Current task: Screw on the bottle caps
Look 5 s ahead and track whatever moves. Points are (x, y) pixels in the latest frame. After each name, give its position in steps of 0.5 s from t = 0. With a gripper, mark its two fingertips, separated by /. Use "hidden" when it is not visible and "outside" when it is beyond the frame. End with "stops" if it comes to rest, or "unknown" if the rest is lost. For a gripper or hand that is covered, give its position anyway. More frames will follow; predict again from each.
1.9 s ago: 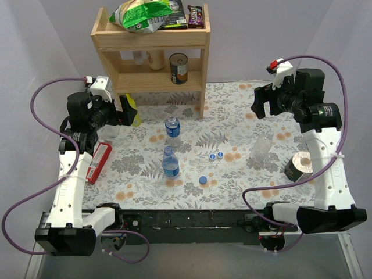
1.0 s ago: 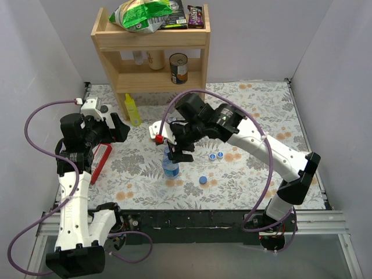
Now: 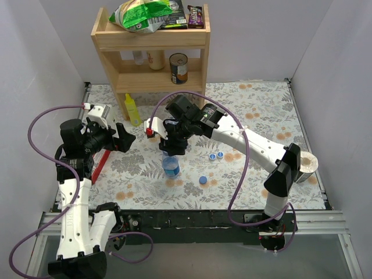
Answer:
large water bottle with light blue label: (170, 164) (171, 162) (172, 142) (173, 151) (169, 148) (168, 149) (167, 149) (163, 151) (157, 150) (155, 148) (154, 147)
robot's left gripper: (116, 131)/(135, 135) (120, 135)/(138, 140) (137, 146)/(149, 163) (165, 152)/(169, 170) (168, 146)/(174, 163) (172, 150)/(175, 165) (172, 151)/(175, 162) (166, 152)/(170, 162) (160, 151)/(165, 161) (156, 150)/(162, 159) (156, 149)/(162, 158)
robot's right gripper: (169, 155)/(168, 143) (166, 155)/(165, 149) (171, 131)/(171, 124) (169, 137)/(169, 131) (167, 136)/(167, 130) (166, 135)/(165, 129) (169, 134)/(171, 116) (207, 160)/(205, 144) (210, 185)/(203, 174) (205, 185)/(199, 175) (205, 186)/(200, 178)

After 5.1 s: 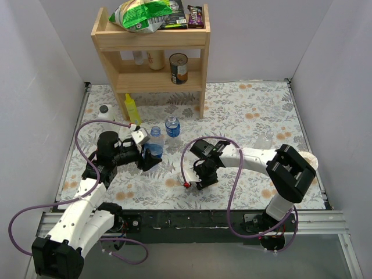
large water bottle with light blue label: (154, 146) (157, 150) (167, 163) (173, 169) (172, 169) (172, 169) (172, 167) (172, 165) (171, 165) (168, 162) (165, 156)
robot's left gripper: (156, 149)/(162, 158) (157, 151)/(162, 160) (171, 170)/(172, 180) (172, 170)/(173, 181) (172, 169)/(173, 180) (172, 170)/(173, 181) (172, 168)/(173, 178) (172, 165)/(174, 175) (170, 166)/(172, 176) (166, 159)/(171, 169) (164, 154)/(170, 162)
robot's right gripper: (206, 186)/(200, 178) (205, 182)/(201, 177) (193, 146)/(191, 138) (187, 164)/(182, 157) (184, 164)/(179, 156) (182, 164)/(178, 156) (182, 161)/(178, 154) (182, 161)/(178, 153) (179, 158)/(175, 151) (175, 156)/(172, 148) (168, 158)/(169, 143)

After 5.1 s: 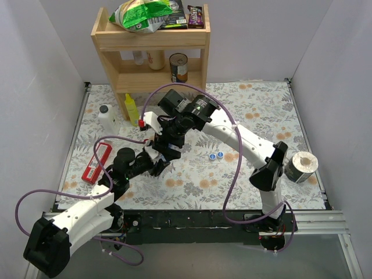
large water bottle with light blue label: (165, 155) (172, 164) (173, 166) (173, 162) (173, 158) (172, 159) (171, 161) (170, 161) (169, 155) (167, 147) (171, 150)
solid blue bottle cap: hidden (178, 152) (180, 153) (182, 150) (184, 146) (186, 149) (186, 154) (186, 155) (184, 147) (182, 137) (186, 142)
robot's left gripper: (164, 154)/(170, 162) (172, 167)/(175, 176) (174, 167)/(176, 176) (173, 164)/(176, 173) (170, 161)/(173, 169) (168, 162)/(170, 171) (166, 162)/(168, 171) (166, 162)/(167, 171) (165, 159)/(167, 168) (158, 146)/(163, 154) (163, 153)/(167, 162)
robot's right gripper: (167, 160)/(169, 142) (196, 163)/(192, 138) (182, 164)/(173, 143) (185, 163)/(177, 146) (192, 160)/(187, 143) (200, 151)/(195, 134) (197, 163)/(188, 150) (192, 158)/(185, 149) (189, 154)/(185, 147) (183, 141)/(183, 136) (196, 139)/(195, 130)

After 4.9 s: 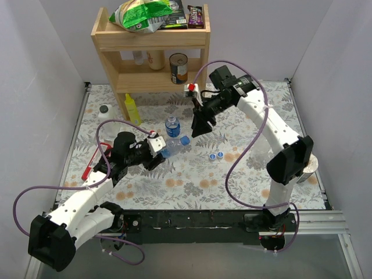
large water bottle with light blue label: (170, 149) (176, 158) (176, 158) (173, 154) (169, 145) (167, 139) (170, 145) (172, 147) (173, 146) (177, 136) (212, 122)
solid blue bottle cap: (185, 141) (192, 148) (191, 149) (187, 144) (182, 134) (177, 126) (181, 128) (182, 126) (183, 124) (187, 113) (208, 101)
robot's left gripper: (161, 150)/(165, 159) (171, 161)/(172, 169) (170, 161)/(172, 169) (169, 158)/(171, 167) (163, 148)/(168, 156) (158, 141)/(164, 147) (169, 151)/(174, 158) (173, 150)/(177, 157) (174, 148)/(178, 155) (171, 143)/(180, 158) (167, 143)/(177, 159)
robot's right gripper: (191, 136)/(191, 129) (201, 159)/(195, 145) (195, 154)/(190, 144) (191, 152)/(187, 144) (185, 141)/(185, 135) (185, 136)/(186, 132) (186, 128)/(185, 115) (181, 130)/(179, 121) (179, 130)/(178, 124) (182, 117)/(181, 112) (212, 119)/(214, 113)

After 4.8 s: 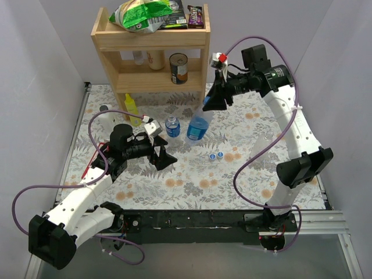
large water bottle with light blue label: (199, 124) (228, 121) (228, 116) stops
solid blue bottle cap: (208, 101) hidden hidden hidden hidden hidden (230, 96) hidden (230, 96) stops
robot's left gripper: (168, 143)/(177, 159) (165, 144)/(176, 159) (161, 146)/(173, 160) (158, 145)/(170, 159) (157, 145)/(169, 158) (157, 145)/(169, 159) (157, 145)/(169, 158) (149, 143)/(162, 156) (146, 144)/(159, 156) (146, 145)/(160, 157) (151, 141)/(164, 152)
robot's right gripper: (201, 109)/(202, 102) (225, 107)/(227, 102) (228, 95)/(232, 90) (226, 102)/(229, 97) (225, 108)/(230, 100) (224, 110)/(231, 99) (230, 97)/(241, 84) (186, 123)/(190, 106) (172, 123)/(175, 108) (169, 122)/(170, 113) (165, 120)/(166, 115)

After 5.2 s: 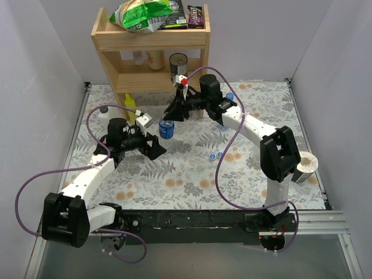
small bottle with dark blue label: (166, 131) (165, 131) (164, 131) (164, 132) (166, 134) (166, 137) (166, 138) (166, 138) (166, 138) (166, 138) (170, 150)
small white and blue bottle cap: (212, 157) (212, 157) (212, 157) (212, 157) (212, 157) (212, 157) (212, 157) hidden hidden hidden (192, 116)
robot's left gripper: (155, 139)/(167, 150) (156, 136)/(170, 146) (162, 135)/(173, 147) (165, 140)/(172, 148) (167, 143)/(172, 149) (166, 143)/(170, 151) (166, 144)/(170, 151) (165, 146)/(170, 153) (165, 146)/(170, 153) (165, 146)/(170, 153) (168, 156)/(170, 165)
robot's right gripper: (164, 117)/(164, 113) (162, 114)/(162, 110) (162, 115)/(162, 111) (162, 115)/(162, 111) (172, 108)/(172, 98) (207, 126)/(207, 116) (215, 155)/(210, 142) (213, 159)/(207, 148) (214, 161)/(209, 153) (213, 161)/(210, 156) (194, 124)/(192, 117)

